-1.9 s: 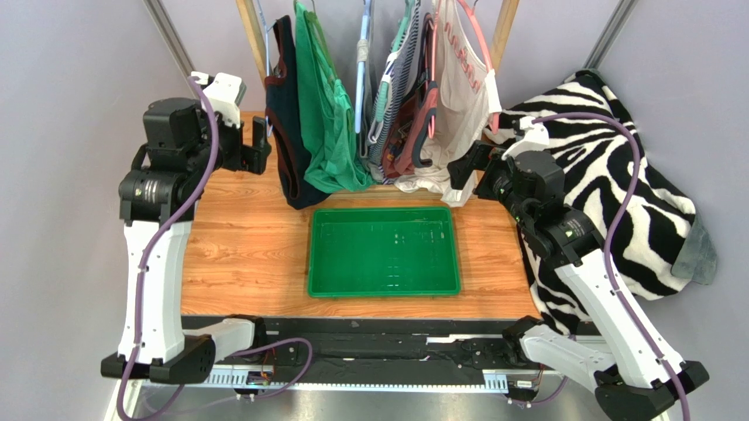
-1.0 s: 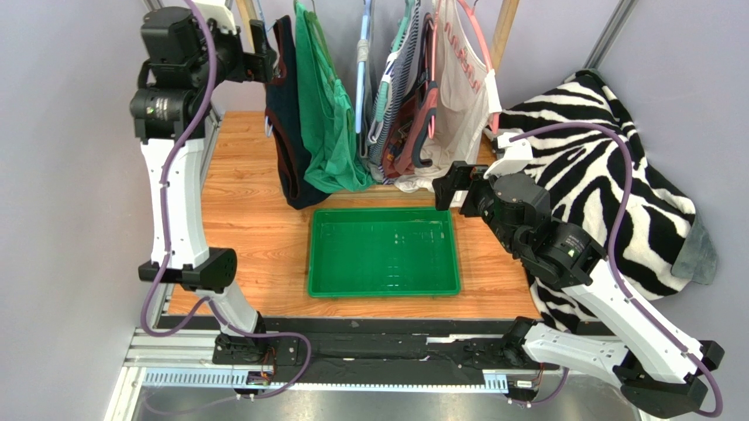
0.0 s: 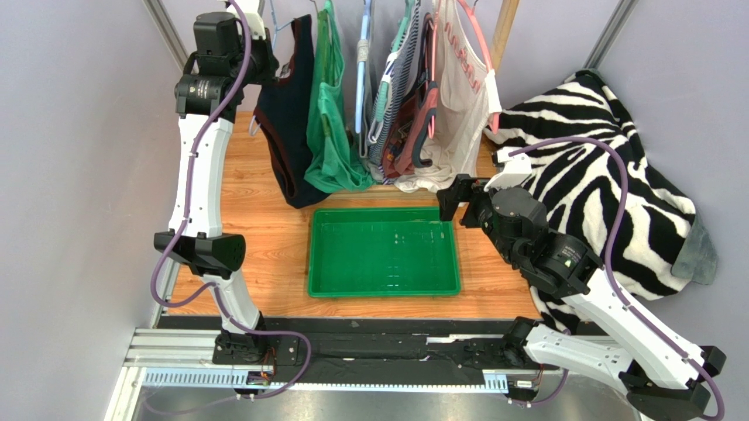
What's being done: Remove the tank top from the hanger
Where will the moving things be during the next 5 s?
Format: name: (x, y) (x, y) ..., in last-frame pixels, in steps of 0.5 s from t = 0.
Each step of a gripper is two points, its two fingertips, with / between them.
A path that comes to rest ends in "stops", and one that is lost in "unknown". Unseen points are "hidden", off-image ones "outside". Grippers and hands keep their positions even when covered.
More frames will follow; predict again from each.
navy tank top with maroon trim: (289, 122) (283, 105) (278, 130) (283, 134) (334, 164) (362, 166) (367, 177) (356, 211) (354, 210) (354, 210) (367, 210)
light blue wire hanger: (276, 58) (265, 49) (253, 76) (213, 84) (260, 84) (300, 75) (320, 97) (324, 152) (324, 152) (323, 157) (325, 162)
robot's left gripper: (277, 63)/(277, 63) (263, 44)/(263, 44) (244, 89)/(244, 89) (212, 110)/(212, 110) (228, 124)/(228, 124) (267, 46)/(267, 46) (288, 124)/(288, 124) (304, 157)/(304, 157) (301, 160)/(301, 160) (303, 162)/(303, 162) (299, 171)/(299, 171)
robot's right gripper: (440, 193)/(474, 193) (442, 195)/(473, 195) (447, 196)/(480, 196) (447, 195)/(480, 195) (445, 200)/(478, 200) (449, 197)/(482, 198) (446, 191)/(483, 190) (412, 174)/(446, 167) (397, 165)/(428, 159) (413, 160)/(413, 160) (466, 135)/(466, 135)

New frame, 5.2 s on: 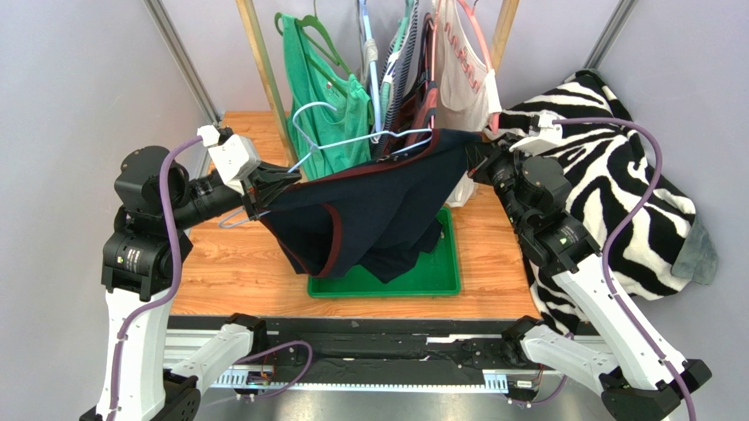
navy tank top with maroon trim: (372, 210) (376, 215) (364, 225) (358, 239) (357, 242) (361, 240) (368, 231) (369, 226) (367, 228) (365, 225) (364, 221)
light blue wire hanger: (326, 164) (329, 161) (364, 156) (392, 178) (395, 202) (407, 200) (425, 188) (428, 185) (427, 187) (429, 194) (473, 210)
robot's left gripper: (299, 173)/(299, 173) (300, 169)/(300, 169) (347, 153)/(347, 153) (378, 181)/(378, 181) (379, 200)/(379, 200) (382, 190)/(382, 194) (346, 131)/(364, 179) (338, 159)/(359, 192) (346, 151)/(362, 171) (347, 156)/(347, 156) (331, 128)/(331, 128)
robot's right gripper: (470, 142)/(470, 142) (477, 164)/(477, 164) (452, 184)/(476, 181) (462, 183)/(483, 161) (431, 203)/(442, 181) (426, 208)/(426, 208) (446, 192)/(446, 192) (445, 194)/(445, 193) (440, 197)/(440, 197) (441, 201)/(441, 201) (474, 226)/(474, 226)

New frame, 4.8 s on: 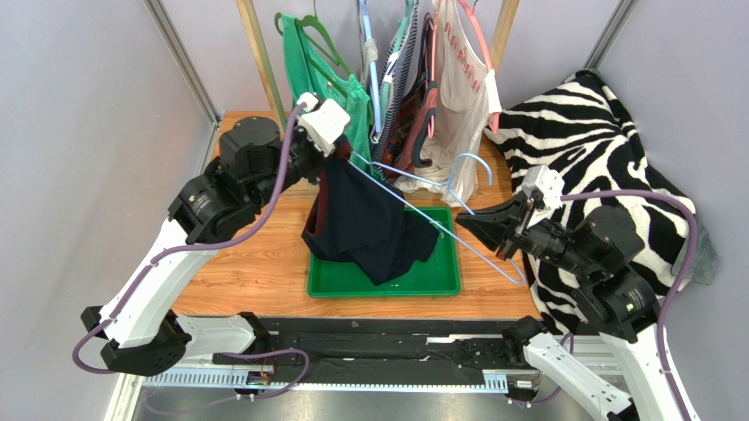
navy tank top with maroon trim: (363, 220) (367, 222) (378, 241) (388, 254) stops
light blue wire hanger: (442, 208) (545, 216) (546, 200) (470, 213) (419, 238) (398, 244) (396, 243) (396, 243) (398, 244) (395, 233) (354, 195)
robot's left gripper: (334, 139)/(334, 139) (353, 137)/(353, 137) (383, 156)/(404, 193) (346, 109)/(376, 149) (318, 186)/(326, 240) (348, 232)/(344, 266) (341, 240)/(339, 259) (335, 226)/(334, 253) (344, 223)/(345, 246) (340, 230)/(341, 248) (322, 235)/(322, 235)
robot's right gripper: (456, 216)/(456, 216) (555, 244)/(555, 244) (549, 218)/(549, 218) (491, 223)/(491, 223) (437, 243)/(437, 243) (413, 249)/(413, 249) (416, 245)/(416, 245) (416, 245)/(416, 245) (416, 248)/(416, 248) (416, 234)/(416, 234) (401, 223)/(405, 202)

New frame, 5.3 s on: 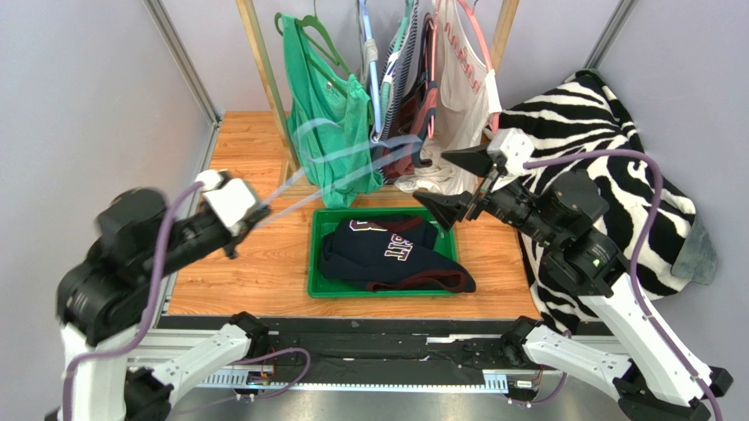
light blue wire hanger: (326, 171) (234, 111) (258, 62) (263, 48) (280, 41) (280, 43) (284, 50) (293, 53) (295, 47) stops
robot's left gripper: (272, 209)/(272, 209) (217, 166)/(217, 166) (238, 116)/(238, 116) (252, 94)/(252, 94) (271, 80)/(271, 80) (267, 78)/(267, 78) (257, 86)/(287, 90) (239, 37)/(289, 51) (324, 20)/(368, 38) (310, 22)/(354, 28) (316, 34)/(357, 39)
robot's right gripper: (414, 191)/(442, 154) (422, 177)/(455, 146) (419, 185)/(450, 155) (419, 188)/(450, 157) (425, 189)/(456, 158) (429, 197)/(459, 167) (425, 196)/(455, 167) (424, 195)/(454, 167) (427, 196)/(458, 170) (430, 203)/(460, 178) (429, 203)/(460, 179)

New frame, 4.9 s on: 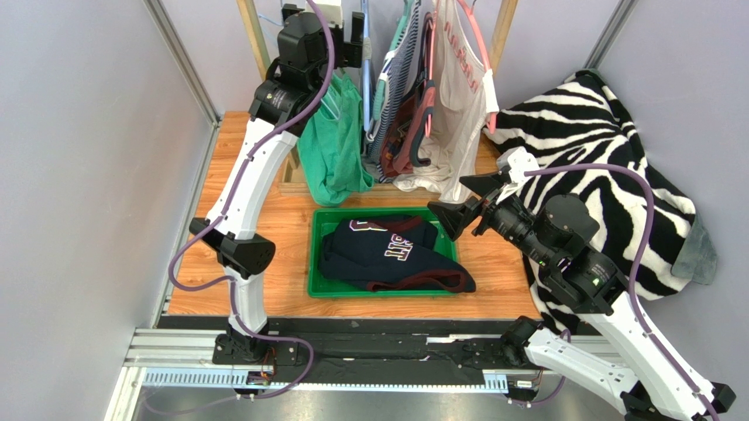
green tank top: (329, 124) (328, 123) (330, 122) (332, 117) (324, 112) (311, 118) (288, 124) (274, 146) (322, 158) (357, 151) (359, 145)
green plastic hanger: (317, 56) (317, 55) (321, 53) (324, 48) (306, 47) (280, 59) (218, 50) (177, 51) (269, 45) (342, 36) (332, 38)
robot's left gripper: (312, 31)/(354, 36) (331, 60)/(366, 66) (330, 71)/(339, 73) (319, 63)/(320, 63) (309, 44)/(310, 44) (281, 78)/(283, 78) (236, 66)/(237, 67) (118, 103)/(120, 104) (227, 69)/(228, 70) (290, 55)/(291, 56) (274, 59)/(275, 60)
robot's right gripper: (429, 203)/(459, 179) (432, 204)/(463, 180) (434, 204)/(462, 181) (442, 199)/(458, 186) (443, 202)/(456, 192) (445, 202)/(457, 192) (446, 201)/(459, 192) (445, 202)/(457, 193) (430, 231)/(452, 203) (391, 235)/(408, 208) (398, 200)/(398, 200)

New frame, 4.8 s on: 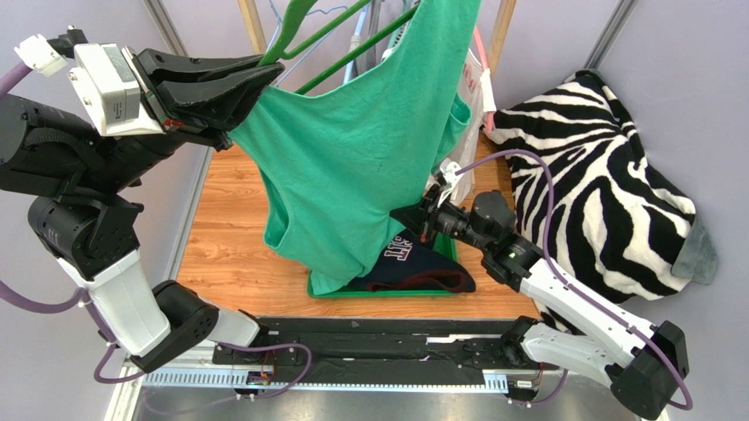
green tank top: (352, 147) (373, 139) (377, 171) (382, 193) (380, 203) (378, 198) (375, 198) (370, 204) (360, 221) (359, 220) (352, 210)
green plastic hanger: (334, 37) (328, 41) (367, 63) (376, 99) (373, 112) (365, 110) (362, 114) (358, 123) (348, 146) (343, 144) (328, 131)
robot's left gripper: (276, 59)/(277, 61) (270, 67)/(271, 68) (299, 85)/(299, 86) (335, 125)/(336, 127) (325, 124)/(326, 125) (311, 130)/(312, 131) (310, 134)/(310, 135) (307, 138)/(307, 139) (297, 169)/(297, 171) (286, 162)/(287, 164) (252, 164)/(252, 166)
robot's right gripper: (391, 212)/(391, 212) (428, 179)/(428, 179) (431, 213)/(431, 213) (434, 233)/(463, 222) (452, 268)/(478, 273) (453, 290)/(468, 294) (449, 270)/(449, 270) (423, 263)/(423, 263) (420, 234)/(446, 233) (435, 210)/(465, 211) (424, 211)/(426, 210)

